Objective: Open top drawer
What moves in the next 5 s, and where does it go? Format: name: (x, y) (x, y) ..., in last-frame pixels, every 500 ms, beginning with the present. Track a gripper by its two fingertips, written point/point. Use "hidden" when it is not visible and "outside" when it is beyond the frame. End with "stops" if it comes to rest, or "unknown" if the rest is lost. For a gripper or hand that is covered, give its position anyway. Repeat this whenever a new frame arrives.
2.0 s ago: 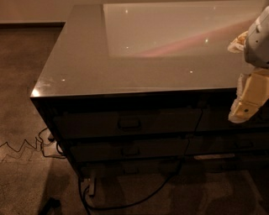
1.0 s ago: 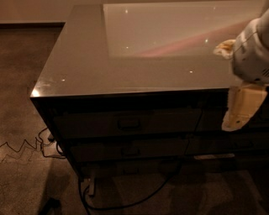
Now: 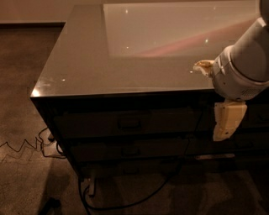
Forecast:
robot gripper: (194, 68)/(216, 139) (187, 71)/(213, 142) (170, 84)/(206, 153) (156, 95)/(197, 159) (151, 97)/(192, 159) (141, 102)/(180, 161) (127, 110)/(163, 162) (131, 112)/(164, 161) (139, 110)/(168, 158) (146, 108)/(173, 155) (151, 109)/(175, 156)

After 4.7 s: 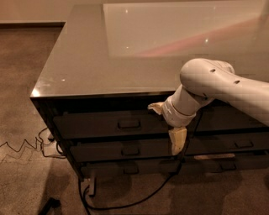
grey drawer with metal handle: (127, 123) (127, 123) (127, 123) (127, 123) (127, 123) (127, 123) (128, 126) (128, 133) (129, 136) stops
robot gripper: (148, 107)/(174, 154) (153, 109)/(175, 157) (159, 110)/(178, 157) (159, 107)/(176, 152) (157, 106)/(171, 148) (154, 107)/(165, 142) (156, 112)/(162, 137) (159, 125)/(163, 140) (161, 132)/(165, 146) (160, 132)/(166, 149) (157, 130)/(169, 158)

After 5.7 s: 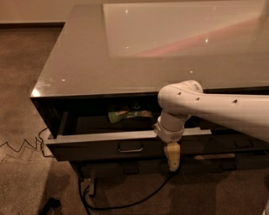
grey drawer with metal handle: (128, 135) (129, 137) (129, 139) (129, 140) (129, 140) (129, 140) (129, 144) (130, 149) stops
green chip bag: (130, 109) (130, 111) (130, 113) (130, 114) (130, 114) (130, 114) (130, 120) (131, 127) (131, 128) stops
robot gripper: (153, 127)/(173, 170) (153, 130)/(174, 174) (156, 132)/(178, 178) (162, 134)/(185, 183) (164, 135)/(187, 186) (164, 136)/(185, 185) (168, 144)/(183, 182) (173, 154)/(184, 181) (175, 156)/(183, 178) (174, 154)/(183, 179) (171, 151)/(187, 188)

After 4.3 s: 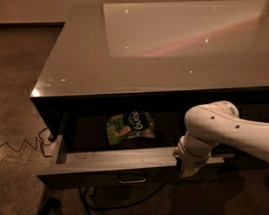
robot gripper: (174, 155)/(182, 176) (172, 152)/(186, 185) (170, 149)/(190, 194) (168, 138)/(194, 193) (169, 126)/(198, 186) (165, 119)/(188, 166) (163, 128)/(175, 152) (163, 142)/(166, 147) (164, 152)/(167, 155) (166, 157)/(169, 160) (164, 157)/(167, 160)

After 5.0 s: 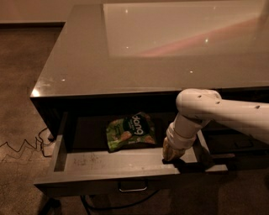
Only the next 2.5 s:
grey drawer with metal handle: (130, 152) (130, 155) (131, 159) (131, 162) stops
green chip bag: (131, 131) (131, 134) (132, 139) (132, 142) stops
robot gripper: (164, 157)/(167, 160) (168, 163)/(171, 166) (174, 170)/(177, 173) (178, 175)/(181, 178) stops

